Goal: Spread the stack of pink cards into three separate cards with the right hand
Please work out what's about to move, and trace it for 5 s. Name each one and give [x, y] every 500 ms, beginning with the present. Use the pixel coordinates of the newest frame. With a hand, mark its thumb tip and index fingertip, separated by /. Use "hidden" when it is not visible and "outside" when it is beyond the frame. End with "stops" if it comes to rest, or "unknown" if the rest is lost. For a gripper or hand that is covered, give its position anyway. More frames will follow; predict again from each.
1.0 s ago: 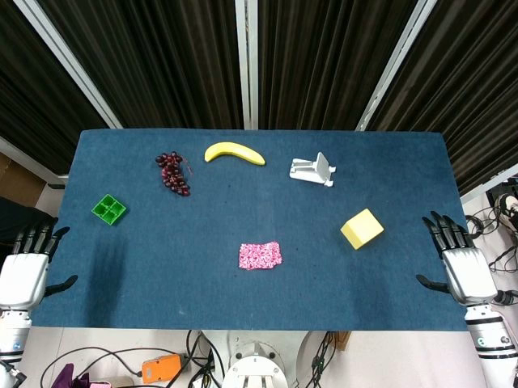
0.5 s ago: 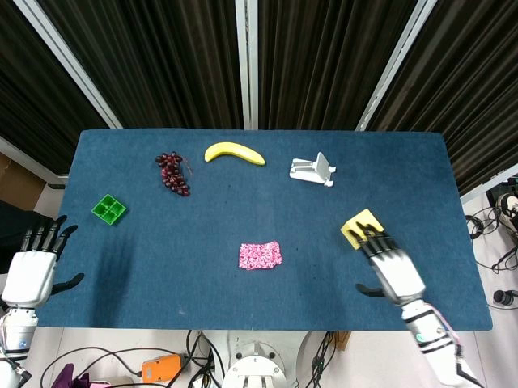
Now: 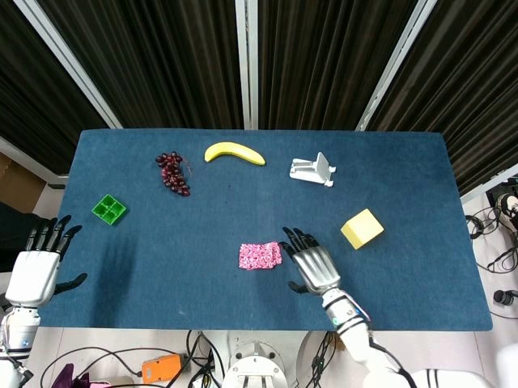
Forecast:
pink patterned card: [260, 255] [260, 255] [260, 255] [257, 256] [257, 256] [261, 248] [287, 222] [288, 218] stops
right robot hand: [289, 283]/[280, 242] [270, 276]/[263, 241] [262, 270]/[256, 238] [260, 269]/[253, 239] [259, 268]/[253, 238] [265, 261]/[259, 231] [290, 234]/[287, 206] [290, 230]/[286, 202] [286, 247]/[276, 215] [274, 269]/[262, 240] [270, 268]/[258, 241]

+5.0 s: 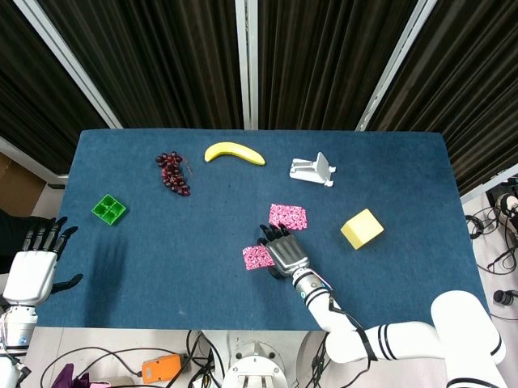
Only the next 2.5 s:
pink patterned card: [261, 255] [263, 254] [283, 258] [312, 269] [317, 272] [317, 272]
right robot hand: [270, 268]/[258, 241] [271, 266]/[260, 239] [289, 271]/[277, 243] [318, 282]/[304, 252] [340, 272]/[328, 234] [364, 251]/[359, 208]

